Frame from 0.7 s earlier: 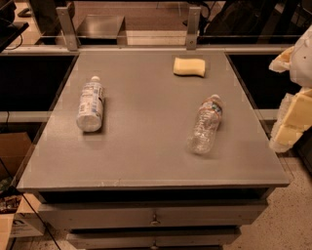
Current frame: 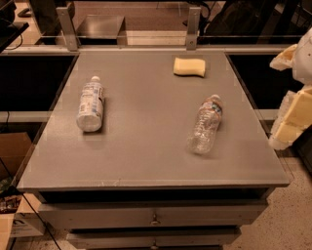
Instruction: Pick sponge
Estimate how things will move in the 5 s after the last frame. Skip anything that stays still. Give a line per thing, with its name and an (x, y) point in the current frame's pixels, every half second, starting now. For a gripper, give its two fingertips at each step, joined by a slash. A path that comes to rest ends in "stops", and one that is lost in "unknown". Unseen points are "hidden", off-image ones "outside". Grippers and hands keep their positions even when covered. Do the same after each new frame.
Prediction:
robot gripper: (275, 145)/(272, 65) (262, 133)/(265, 59) (249, 121)/(259, 52) (239, 116)/(256, 57) (216, 102)/(248, 58) (201, 87)/(237, 54) (194, 80)/(230, 52) (188, 76)/(221, 52) (179, 73)/(208, 52) (175, 71)/(201, 53) (175, 71)/(199, 54)

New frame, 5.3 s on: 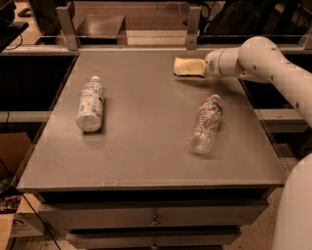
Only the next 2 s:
yellow sponge: (189, 67) (190, 62) (191, 57) (192, 45) (194, 19)
robot gripper: (175, 71)/(198, 55) (176, 67)/(195, 53) (177, 62)/(192, 50) (179, 51)/(191, 39) (183, 28)/(197, 12)

